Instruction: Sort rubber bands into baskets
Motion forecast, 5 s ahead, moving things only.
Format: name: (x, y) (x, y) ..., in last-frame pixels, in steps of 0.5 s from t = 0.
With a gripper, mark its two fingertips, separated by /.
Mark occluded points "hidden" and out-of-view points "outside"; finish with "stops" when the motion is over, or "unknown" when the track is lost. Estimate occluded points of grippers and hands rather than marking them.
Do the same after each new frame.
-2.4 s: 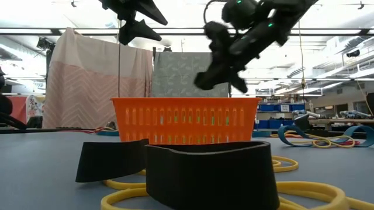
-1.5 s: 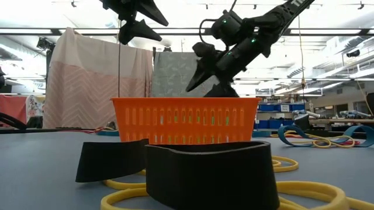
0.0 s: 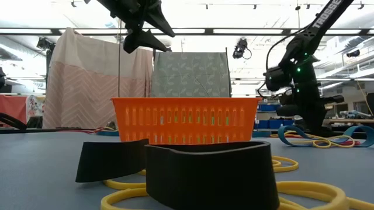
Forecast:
orange plastic basket: (186, 126) (186, 126) (186, 126) (186, 126) (186, 126) (186, 126) (186, 126) (186, 126) (190, 124) (211, 119) (226, 125)
wide black rubber band: (113, 160) (113, 160) (113, 160) (113, 160) (113, 160) (113, 160) (113, 160) (113, 160) (114, 161) (110, 146) (88, 70)
robot's left gripper: (167, 50)/(175, 37) (167, 50)/(174, 38) (169, 47)/(175, 33) (168, 45)/(174, 30) (169, 42)/(172, 23) (153, 62)/(147, 37) (154, 76)/(120, 44) (136, 117)/(128, 92) (122, 141)/(122, 130) (117, 172)/(118, 167) (98, 40)/(98, 39)
robot's right gripper: (315, 135)/(316, 135) (259, 81)/(260, 81) (200, 95)/(202, 97) (201, 89)/(211, 101) (213, 47)/(221, 66) (211, 34)/(215, 55) (222, 41)/(227, 60) (227, 51)/(232, 68) (230, 57)/(235, 72) stops

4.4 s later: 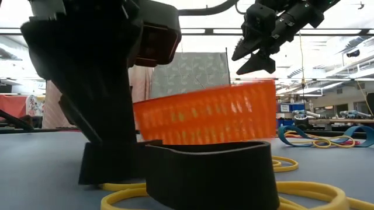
orange plastic basket: (207, 117) (226, 125) (226, 125) (222, 125) (209, 125) (192, 125) stops
wide black rubber band: (119, 163) (72, 80) (148, 32) (166, 36) (178, 37) (184, 48) hidden hidden hidden hidden hidden
robot's left gripper: (119, 176)/(121, 168) (90, 77)/(90, 76) (150, 36)/(150, 36) (176, 36)/(176, 36) (178, 35)/(178, 35) (185, 40)/(185, 40) (192, 102)/(193, 102) (183, 97)/(189, 91) (88, 21)/outside outside outside
robot's right gripper: (232, 60)/(236, 74) (231, 59)/(236, 73) (294, 82)/(294, 85) (315, 133)/(315, 133) (268, 116)/(268, 116) (257, 94)/(257, 94) (250, 37)/(251, 37) (247, 23)/(247, 26) (237, 21)/(237, 23) (223, 45)/(223, 49) (221, 52)/(221, 55)

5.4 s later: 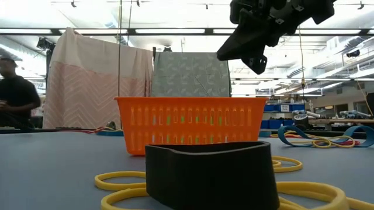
robot's left gripper: outside outside outside outside outside outside (9, 17)/(9, 17) (171, 64)/(171, 64) (197, 103)/(198, 102) (179, 99)/(184, 91) (169, 40)/(169, 24)
robot's right gripper: (218, 55)/(218, 59) (217, 58)/(217, 61) (215, 62)/(215, 65) (214, 63)/(215, 66) (214, 64)/(214, 66) (214, 64)/(214, 66) (204, 38)/(204, 40) outside outside outside outside

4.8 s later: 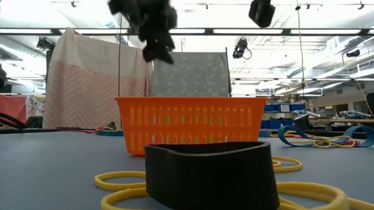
orange plastic basket: (192, 125) (192, 125) (192, 125) (192, 125) (192, 125) (192, 125) (188, 126) (185, 126) stops
wide black rubber band: (212, 176) (212, 176) (216, 174) (220, 173) (224, 171) (219, 174) (221, 172) hidden hidden (200, 46) (191, 86)
long yellow rubber band: (245, 195) (245, 195) (244, 195) (242, 195) (241, 195) (239, 198) (238, 197) (233, 194) (223, 190) stops
robot's left gripper: (172, 62)/(173, 48) (157, 43)/(157, 23) (124, 73)/(115, 52) (99, 116)/(83, 103) (97, 132)/(81, 123) (100, 137)/(84, 128) (104, 133)/(96, 116) (112, 128)/(109, 110) (111, 130)/(110, 111) (83, 104)/(71, 66) outside
robot's right gripper: outside outside outside/(196, 1) outside/(167, 19) (249, 157)/(240, 157) (201, 141)/(208, 145) (211, 153)/(213, 156) (202, 177)/(203, 177) outside (192, 58)/(192, 58) (185, 88)/(187, 88)

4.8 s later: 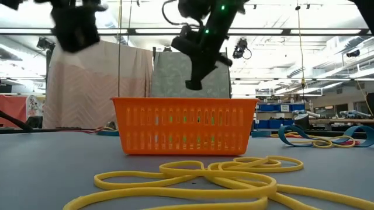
wide black rubber band: (193, 85) (186, 88) (201, 95) hidden hidden hidden hidden hidden hidden hidden hidden
long yellow rubber band: (199, 172) (199, 172) (199, 172) (199, 172) (199, 172) (199, 172) (199, 172) (199, 172) (207, 145) (215, 118) (223, 90)
long yellow rubber band: (221, 190) (221, 190) (221, 190) (221, 190) (221, 190) (221, 190) (221, 190) (221, 190) (219, 187) (217, 184) (215, 180)
robot's left gripper: (105, 6)/outside (101, 8)/outside (101, 26)/outside (106, 29)/(100, 2) (106, 36)/(101, 12) (107, 47)/(102, 24) (134, 37)/(134, 8) (153, 43)/(157, 11) (153, 8)/outside outside (146, 14)/outside
robot's right gripper: (192, 84)/(192, 84) (183, 88)/(194, 92) (201, 97)/(219, 99) (191, 103)/(207, 106) (182, 70)/(195, 79) (307, 3)/(291, 54) (293, 152)/(268, 143) (318, 173)/(280, 158) (331, 201)/(320, 197) (299, 69)/(299, 70) outside

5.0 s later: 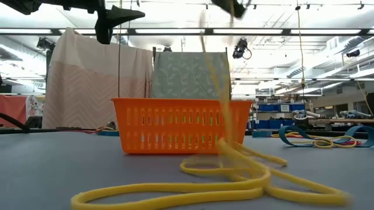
long yellow rubber band: (223, 90) (204, 83) (193, 79) hidden hidden hidden hidden hidden hidden hidden hidden
robot's left gripper: (146, 14)/outside (146, 16)/outside (146, 15)/outside (145, 16)/outside (145, 21)/outside (145, 21)/outside (145, 21)/outside (145, 21)/outside (145, 21)/outside (144, 23)/outside (144, 26)/(146, 3)
robot's right gripper: outside outside (173, 59)/(174, 60) (191, 39)/(190, 64) (288, 117)/(302, 135) (269, 126)/(288, 140) (241, 97)/(242, 98) (266, 129)/(267, 129) (262, 171)/(262, 171) (301, 152)/(302, 152) (294, 105)/(296, 107)

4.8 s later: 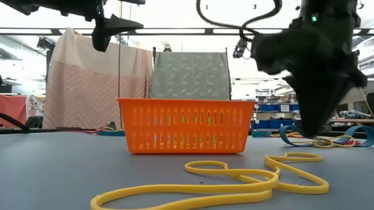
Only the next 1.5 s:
long yellow rubber band: (217, 183) (213, 183) (210, 184) (207, 184)
robot's right gripper: (312, 137)/(312, 137) (315, 139)/(324, 143) (301, 156)/(315, 157) (313, 165)/(321, 164)

